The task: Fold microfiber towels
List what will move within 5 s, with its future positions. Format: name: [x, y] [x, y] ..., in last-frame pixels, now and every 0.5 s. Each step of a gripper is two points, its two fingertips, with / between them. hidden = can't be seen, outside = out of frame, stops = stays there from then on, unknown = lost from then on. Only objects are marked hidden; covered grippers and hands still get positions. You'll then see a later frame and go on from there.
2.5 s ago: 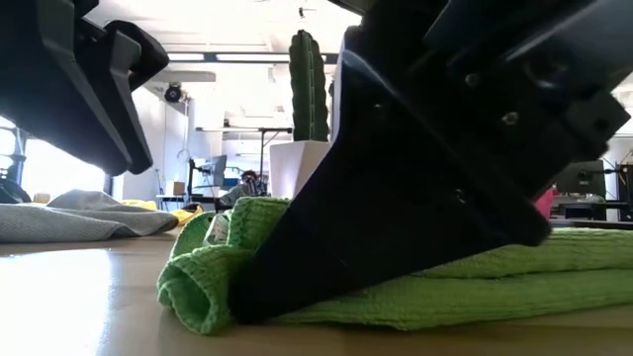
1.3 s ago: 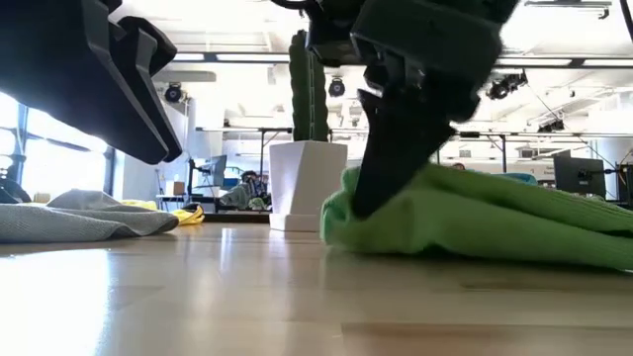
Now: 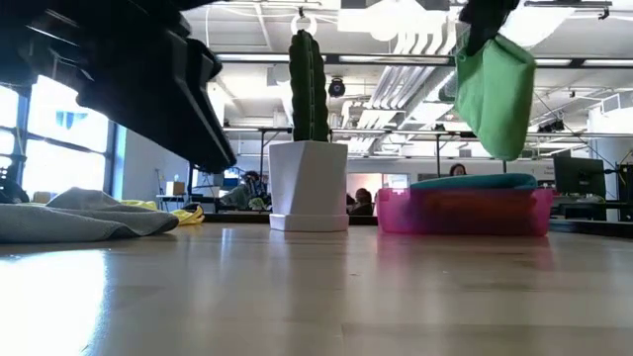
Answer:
green microfiber towel: [496, 94] [504, 132] [458, 170] [445, 175] [444, 180] stops
gray microfiber towel: [75, 219] [75, 219] [75, 219] [75, 219] [75, 219] [75, 219] [104, 222] [153, 228] [192, 232] stops
robot's left gripper: [227, 164]/[221, 167] [257, 169]/[254, 174] [268, 177]/[266, 183] [270, 178]/[268, 183] [272, 176]/[270, 181] [175, 180]/[172, 186] [59, 194]/[57, 195] [105, 242]/[104, 242] [266, 221]/[266, 221] [210, 171]/[210, 171] [113, 114]/[113, 114]
robot's right gripper: [469, 54]/[469, 54] [496, 89]/[496, 89] [425, 162]/[425, 162] [414, 166]/[414, 166] [411, 147]/[412, 146] [429, 115]/[424, 124] [435, 94]/[432, 103] [427, 66]/[427, 76] [399, 139]/[404, 137] [363, 202]/[363, 183] [349, 236]/[338, 215]

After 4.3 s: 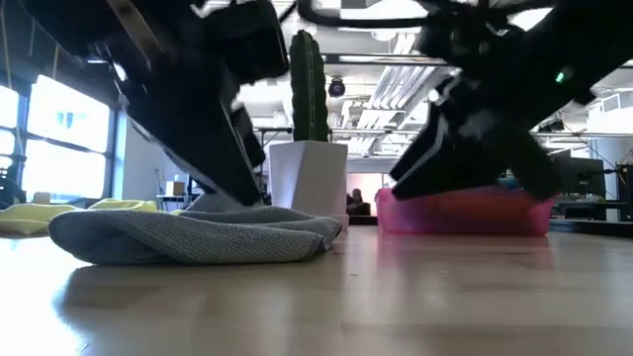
gray microfiber towel: [193, 232] [193, 232] [191, 232] [193, 232] [283, 220] [384, 184] [394, 174] [365, 173] [360, 168] [391, 178] [369, 172]
robot's left gripper: [245, 205]/[245, 205] [132, 122]/[132, 122] [129, 117]/[129, 117] [129, 119]/[129, 119] [182, 134]/[182, 134] [347, 113]/[346, 110] [376, 16]/[392, 9] [357, 53]/[377, 49] [317, 104]/[335, 111] [262, 134]/[277, 147] [323, 86]/[341, 93]
robot's right gripper: [391, 191]/[391, 176] [353, 228]/[345, 207] [325, 234]/[316, 211] [315, 220]/[314, 217] [379, 195]/[379, 194] [435, 80]/[435, 81] [415, 71]/[415, 71] [378, 72]/[378, 73] [368, 73]/[368, 73] [396, 86]/[396, 87] [371, 77]/[371, 77]

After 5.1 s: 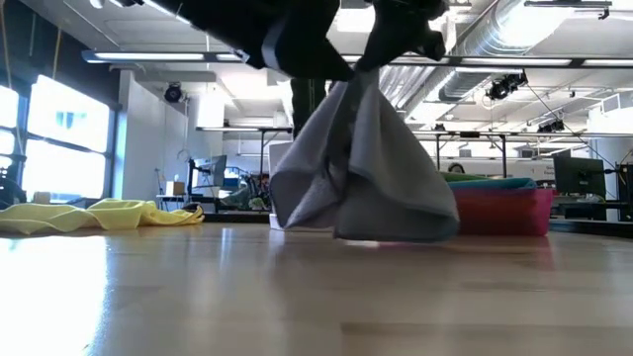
gray microfiber towel: [362, 170] [349, 158] [355, 157] [349, 156] [347, 163] [327, 161] [330, 160] [321, 156] [319, 156] [330, 160] [321, 146]
robot's left gripper: [332, 73]/[350, 78] [291, 97]/[307, 112] [275, 118]/[289, 134] [256, 62]/[267, 88] [291, 61]/[307, 72] [312, 54]/[334, 60] [284, 58]/[306, 70] [260, 72]/[278, 89] [266, 127]/[280, 141] [271, 140]/[275, 162] [262, 113]/[265, 140]
robot's right gripper: [364, 72]/[365, 73] [361, 63]/[361, 63] [365, 54]/[365, 54] [365, 53]/[365, 54] [359, 62]/[360, 63] [337, 48]/[337, 49] [344, 57]/[344, 57] [348, 59]/[349, 59] [348, 59]/[349, 59] [347, 53]/[347, 54] [309, 29]/[309, 29]

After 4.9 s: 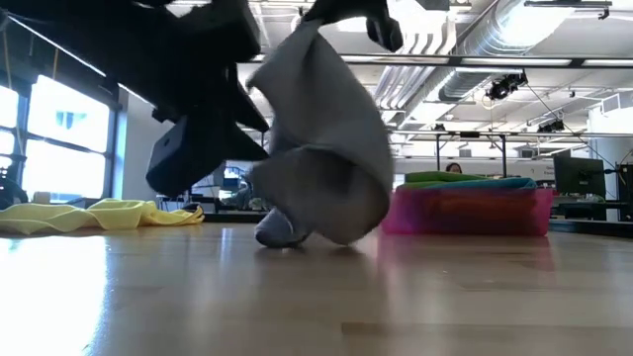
gray microfiber towel: [322, 143] [315, 158] [332, 171] [334, 166] [339, 158] [359, 159] [382, 171] [405, 183] [383, 182] [360, 180] [351, 181]
robot's left gripper: [266, 127]/[267, 155] [253, 77]/[266, 102] [257, 81]/[272, 102] [318, 51]/[339, 58] [321, 92]/[334, 98] [339, 109]/[339, 109] [335, 132]/[335, 132] [375, 128]/[375, 128] [350, 100]/[350, 100] [350, 104]/[350, 104] [354, 115]/[354, 115]
robot's right gripper: [310, 22]/[310, 22] [312, 21]/[312, 22] [355, 51]/[356, 51] [346, 43]/[347, 44] [351, 3]/[351, 4] [378, 23]/[375, 26] outside [447, 42]/[441, 102] [438, 146]/[437, 147] [442, 135]/[437, 144] [514, 169]/[515, 183]

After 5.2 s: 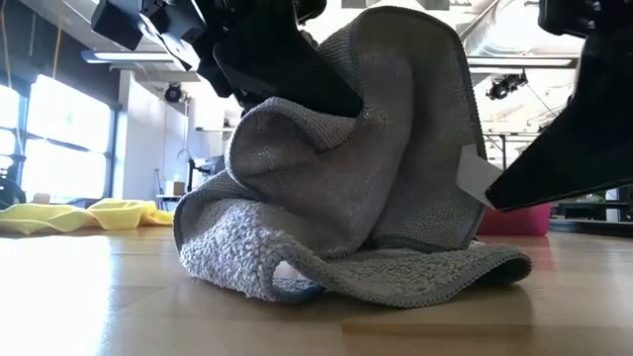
gray microfiber towel: [351, 181] [351, 181] [354, 166] [356, 150] [435, 170] [465, 216] [464, 219] [459, 212] [449, 195] [437, 177] [412, 155]
robot's left gripper: [354, 115]/[354, 115] [356, 112]/[356, 112] [364, 100]/[364, 99] [247, 127]/[247, 127] [305, 167]/[288, 171] [310, 110]/[320, 121] [363, 93]/[377, 96] [370, 137]/[389, 143] [327, 143]/[346, 156] [308, 131]/[320, 142] [305, 131]/[308, 134]
robot's right gripper: [492, 197]/[498, 202] [446, 191]/[460, 194] [437, 205]/[443, 210] [517, 108]/[517, 108] outside [516, 103]/[516, 103] [440, 106]/[440, 106] [413, 91]/[413, 91] outside outside outside

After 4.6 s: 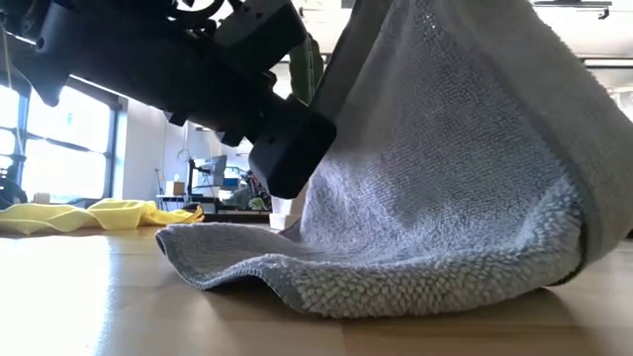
gray microfiber towel: [435, 173] [406, 151] [377, 129] [354, 114] [352, 130] [349, 141] [355, 137] [346, 138] [354, 153] [368, 167] [389, 213]
robot's left gripper: [306, 132]/[317, 142] [305, 120]/[306, 121] outside outside [244, 24]/[244, 24] [185, 76]/[185, 76] [256, 59]/[256, 59] [253, 43]/[253, 43] [136, 113]/[136, 113] [115, 116]/[115, 116] [204, 179]/[204, 179]
robot's right gripper: outside outside [563, 69]/[563, 69] [440, 6]/[440, 6] [461, 61]/[461, 61] [521, 85]/[521, 85] [435, 51]/[435, 51] [421, 53]/[421, 53] [529, 93]/[529, 93] outside [577, 195]/[577, 195]

